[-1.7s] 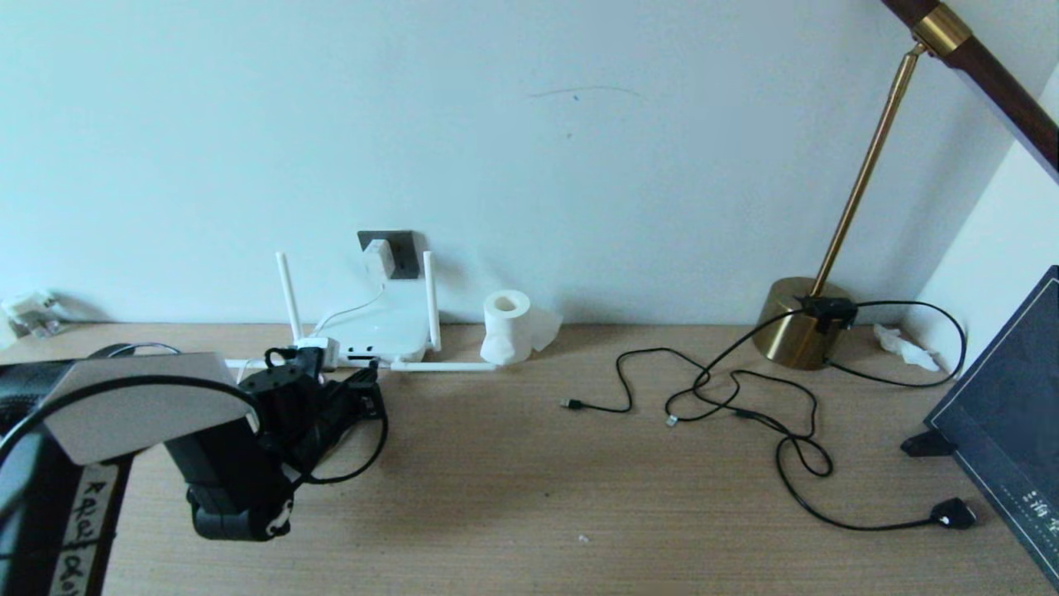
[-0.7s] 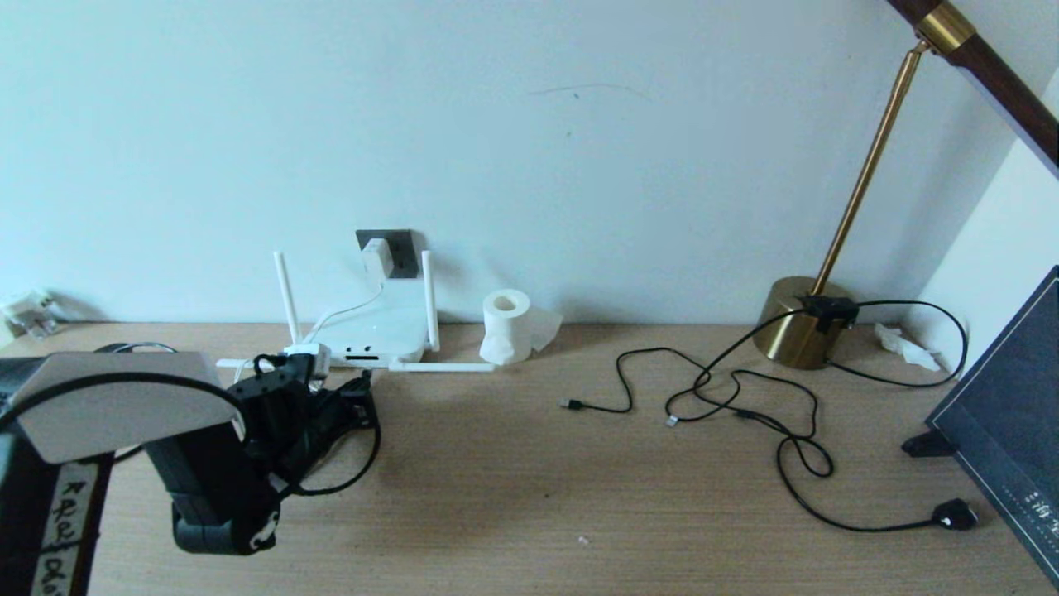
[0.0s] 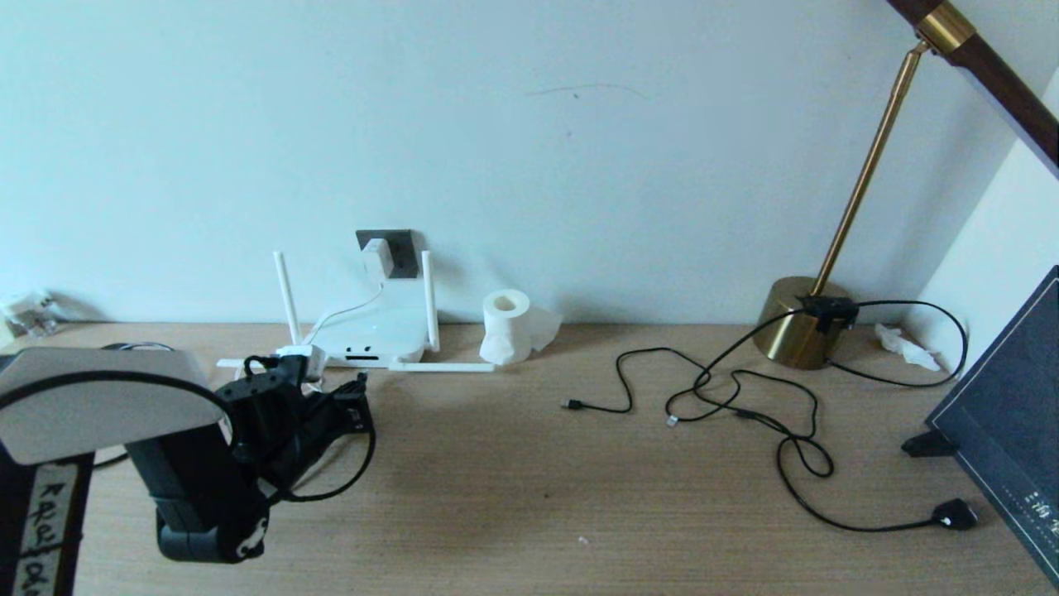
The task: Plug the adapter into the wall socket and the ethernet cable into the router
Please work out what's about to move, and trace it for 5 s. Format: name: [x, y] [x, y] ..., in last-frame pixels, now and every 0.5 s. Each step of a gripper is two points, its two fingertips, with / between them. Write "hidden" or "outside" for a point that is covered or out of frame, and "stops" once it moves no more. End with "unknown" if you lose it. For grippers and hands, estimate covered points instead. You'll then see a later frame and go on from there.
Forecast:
robot's left gripper: [359, 385]/[362, 385] [351, 378]/[355, 378] [339, 366]/[343, 366] [341, 367]/[345, 367] [351, 373]/[355, 373] stops

